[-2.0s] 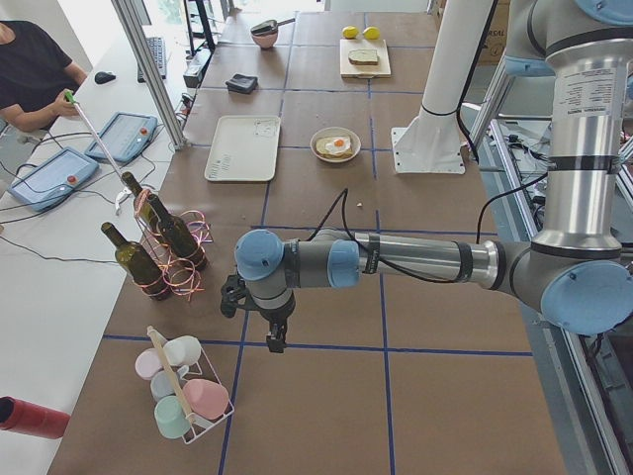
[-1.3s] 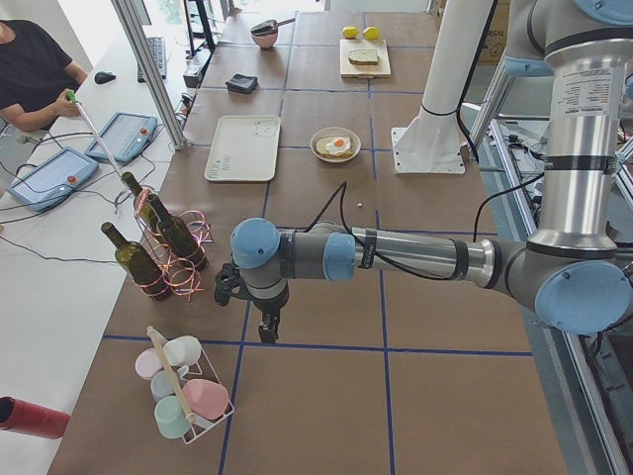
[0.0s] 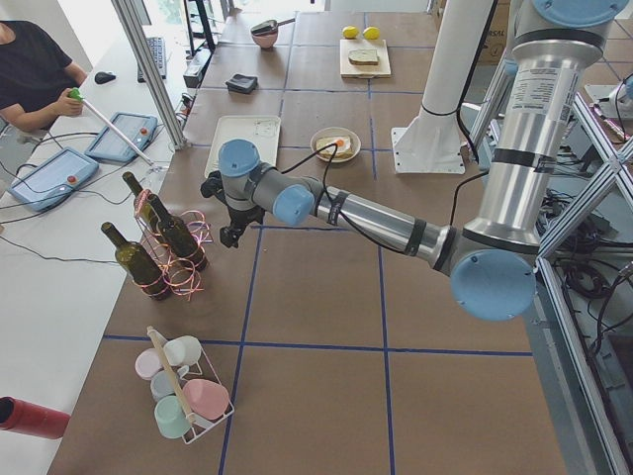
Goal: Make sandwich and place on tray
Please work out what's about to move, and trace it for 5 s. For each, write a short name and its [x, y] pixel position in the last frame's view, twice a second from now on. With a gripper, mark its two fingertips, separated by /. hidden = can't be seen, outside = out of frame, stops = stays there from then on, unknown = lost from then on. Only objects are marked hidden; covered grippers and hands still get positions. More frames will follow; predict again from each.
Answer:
robot's left gripper: [244, 227]/[264, 207] [259, 204]/[272, 183] [268, 194]/[278, 172] [271, 190]/[280, 167] [277, 184]/[285, 162] stops
robot's right gripper: [317, 10]/[314, 5] [324, 15]/[323, 10] [334, 25]/[335, 19] [348, 36]/[349, 30] [357, 48]/[357, 42] [362, 59]/[362, 52] [366, 57]/[366, 51] [367, 58]/[367, 55] stops

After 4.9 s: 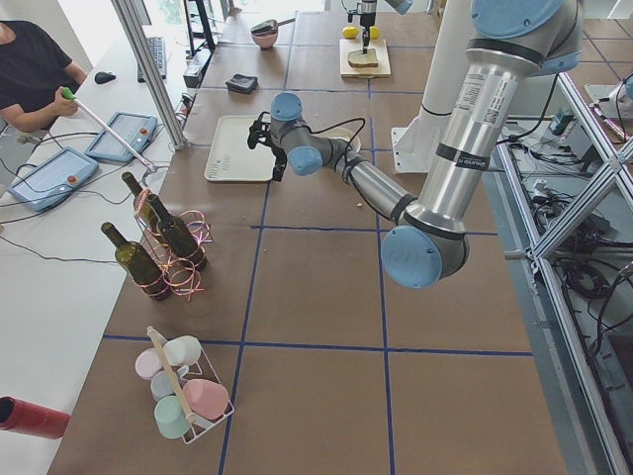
plain bread slice: [362, 57] [353, 63] [338, 77] [324, 90] [323, 105] [331, 122] [337, 137] [337, 139] [336, 141] hidden [336, 141]
robot's left gripper: [279, 180]/[287, 157] [279, 181]/[287, 158] [279, 182]/[287, 160] [280, 184]/[287, 162] [280, 186]/[287, 164] [280, 186]/[287, 164] [280, 186]/[287, 163] [284, 180]/[290, 158] [308, 171]/[310, 150] [331, 168]/[331, 153] [339, 168]/[339, 159]
robot's right gripper: [366, 58]/[366, 57] [358, 52]/[358, 52] [337, 56]/[337, 56] [323, 81]/[323, 81] [338, 115]/[338, 115] [343, 129]/[343, 128] [341, 133]/[341, 132] [333, 127]/[334, 122] [320, 101]/[322, 93] [314, 81]/[314, 71] [310, 69]/[310, 60]

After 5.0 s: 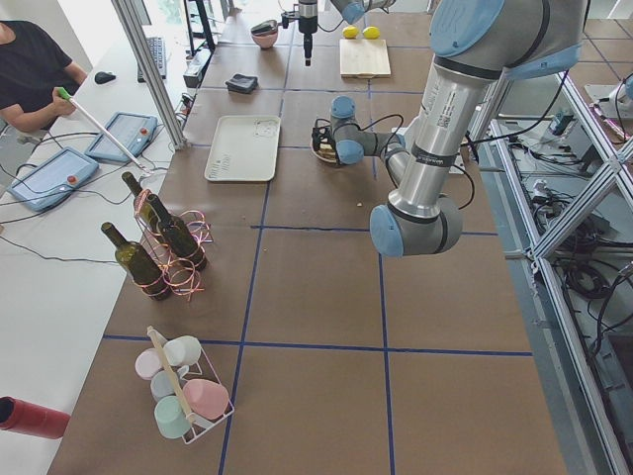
plain bread slice: [336, 141] [336, 141] [335, 137] [333, 134] [306, 129] [270, 130] [250, 132] [237, 135] stops
round beige plate: [335, 144] [335, 144] [335, 141] [334, 137] [309, 132] [273, 132] [253, 135] [240, 138] [237, 141] stops
bread slice with fried egg: [335, 145] [335, 145] [335, 142] [334, 139] [307, 134] [271, 135] [251, 138] [238, 141] stops
robot's left gripper: [340, 168]/[339, 159] [342, 167]/[341, 161] [341, 162]/[341, 161] [336, 152]/[336, 150] [315, 145]/[315, 144] [287, 141]/[286, 140] [266, 144]/[265, 143] [259, 149]/[258, 148] [262, 153]/[256, 146] [273, 165]/[262, 146] [269, 168]/[268, 145]
robot's right gripper: [310, 69]/[310, 59] [309, 66]/[309, 57] [308, 64]/[309, 55] [307, 56]/[307, 47] [308, 41]/[306, 32] [309, 26]/[306, 17] [307, 18]/[305, 10] stops

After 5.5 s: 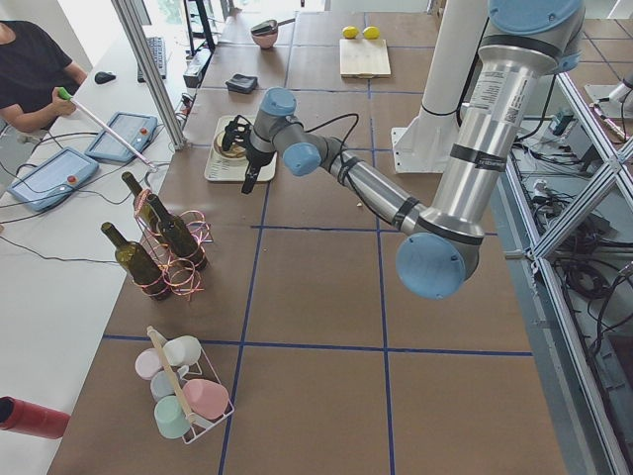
robot's left gripper: [245, 193]/[253, 171] [226, 248]/[245, 226] [238, 303]/[258, 277] [252, 329]/[268, 299] [269, 342]/[279, 308] [277, 338]/[286, 303] [277, 337]/[286, 302] stops
robot's right gripper: [305, 12]/[305, 4] [308, 8]/[307, 1] [310, 7]/[310, 0] [312, 8]/[312, 1] [313, 8]/[313, 2] [314, 6]/outside [318, 4]/outside stops

